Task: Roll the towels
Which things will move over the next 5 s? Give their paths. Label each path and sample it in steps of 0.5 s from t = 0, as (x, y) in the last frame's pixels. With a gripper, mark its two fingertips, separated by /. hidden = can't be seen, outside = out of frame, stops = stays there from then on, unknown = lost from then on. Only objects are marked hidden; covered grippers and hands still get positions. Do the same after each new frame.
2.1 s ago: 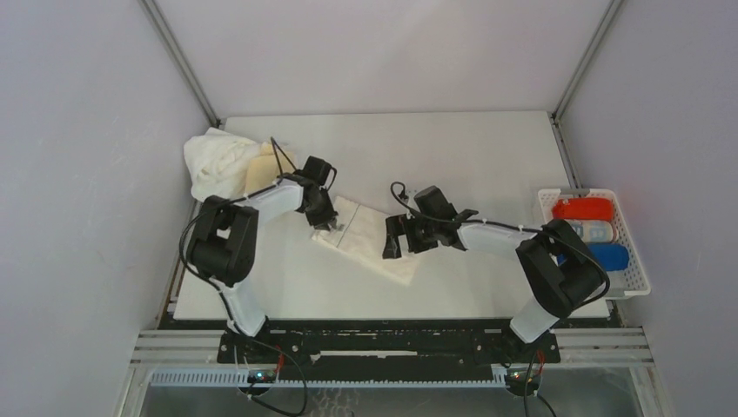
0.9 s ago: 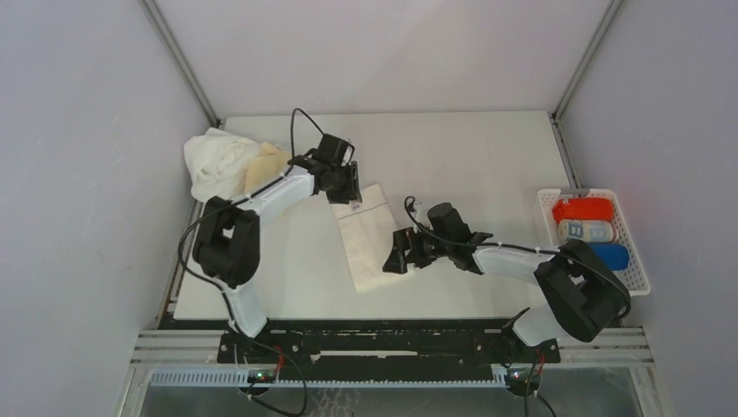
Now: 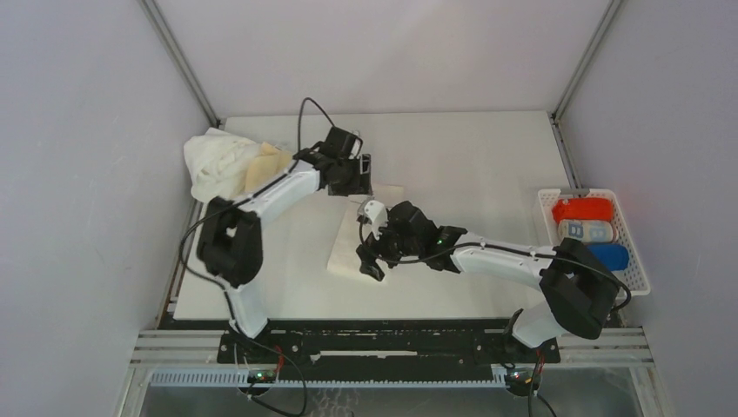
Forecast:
robot's left gripper: (348, 193)/(370, 192) (304, 232)/(327, 223) (296, 266)/(318, 253) (293, 269)/(314, 253) (300, 276)/(318, 258) (307, 277)/(322, 260) (313, 270)/(323, 259) (314, 265)/(314, 265) stops
robot's right gripper: (361, 270)/(376, 245) (372, 284)/(374, 270) (376, 286)/(377, 275) (364, 280)/(364, 279) (351, 284)/(351, 284) (354, 281)/(354, 281) (349, 275)/(349, 275) (347, 278)/(351, 273) (334, 298)/(342, 275) (343, 297)/(347, 279) (344, 300)/(346, 285)

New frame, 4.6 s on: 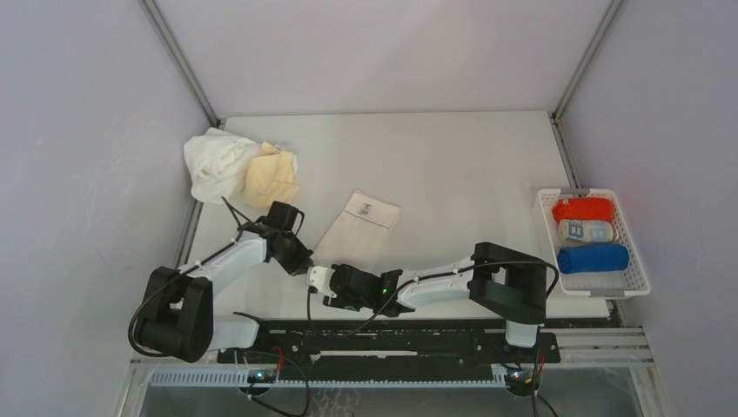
robot's left gripper: (313, 269)/(313, 269) (314, 268)/(314, 268) (316, 265)/(316, 265) (317, 255)/(317, 255) (319, 251)/(319, 251) (318, 249)/(319, 249) (320, 248)/(320, 248) (318, 259)/(318, 258) stops
robot's right gripper: (343, 296)/(347, 280) (344, 299)/(346, 286) (348, 286)/(348, 286) (352, 262)/(352, 261) (355, 271)/(357, 269) (338, 286)/(348, 266) (336, 277)/(347, 254) (345, 293)/(353, 272) (346, 291)/(353, 276) (348, 283)/(351, 277) (349, 272)/(350, 272)

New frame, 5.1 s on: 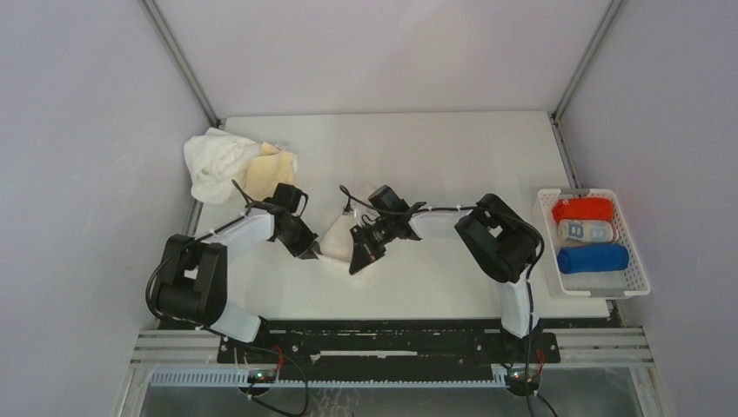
robot's left gripper: (318, 256)/(320, 254) (301, 249)/(319, 230) (300, 268)/(311, 252) (312, 265)/(321, 250) (317, 260)/(324, 249) (322, 254)/(327, 246) (324, 253)/(329, 246) (323, 255)/(328, 248) (323, 255)/(330, 247) stops
robot's right gripper: (350, 272)/(350, 272) (356, 273)/(356, 273) (355, 272)/(356, 272) (355, 271)/(355, 271) (355, 271)/(355, 271) (355, 270)/(356, 271) (348, 265)/(359, 254) (345, 280)/(351, 262) (352, 280)/(357, 262) (345, 283)/(350, 266) (352, 282)/(357, 265)

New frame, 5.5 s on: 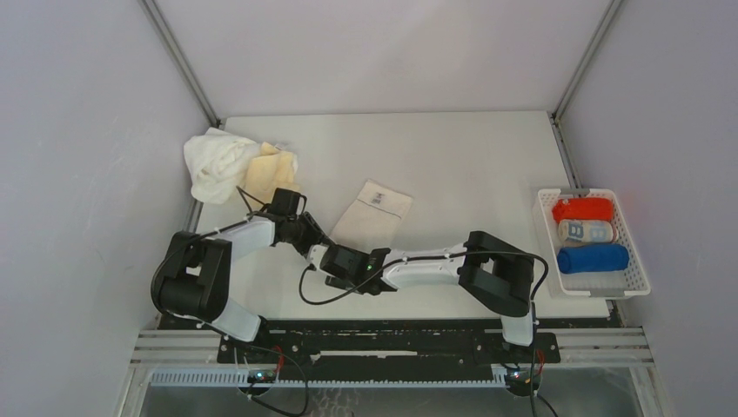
robot's left gripper: (326, 254)/(334, 246) (326, 254)/(334, 246) (326, 254)/(334, 246) (326, 254)/(334, 246) (326, 254)/(334, 246) (326, 254)/(334, 246) (317, 258)/(333, 242) (318, 263)/(331, 243) (329, 254)/(336, 240) (334, 256)/(338, 246) (342, 251)/(342, 251)
robot's right gripper: (356, 276)/(361, 260) (356, 274)/(361, 258) (357, 274)/(362, 258) (361, 267)/(366, 254) (360, 270)/(366, 257) (365, 267)/(368, 263) stops

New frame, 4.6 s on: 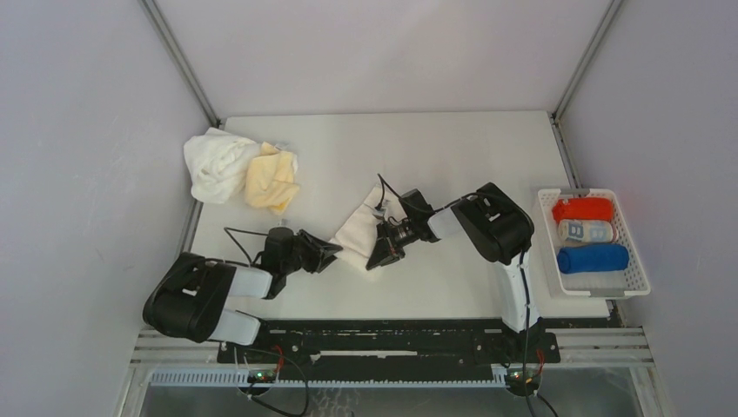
robot's left gripper: (337, 253)/(340, 247) (339, 253)/(340, 252) (333, 253)/(334, 252) (333, 259)/(333, 258) (333, 260)/(333, 259) (334, 260)/(334, 260) (334, 261)/(334, 260) (334, 260)/(335, 259) (333, 258)/(335, 256) (319, 245)/(334, 226) (332, 255)/(345, 237)
robot's right gripper: (368, 267)/(369, 267) (368, 265)/(376, 263) (356, 279)/(366, 263) (354, 289)/(361, 272) (349, 290)/(355, 272) (347, 288)/(352, 272) (353, 285)/(359, 269) (355, 278)/(361, 265) (360, 266)/(361, 264) (368, 263)/(369, 262) (369, 263)/(370, 263)

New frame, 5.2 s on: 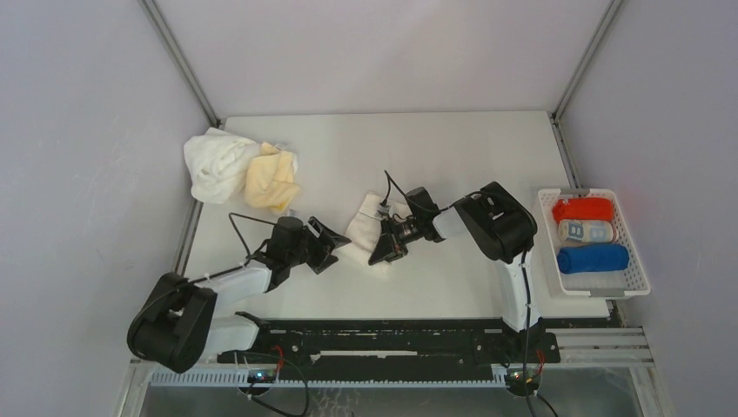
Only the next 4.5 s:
robot's right gripper: (369, 263)/(370, 264) (368, 262)/(371, 263) (360, 273)/(371, 257) (372, 276)/(380, 258) stops

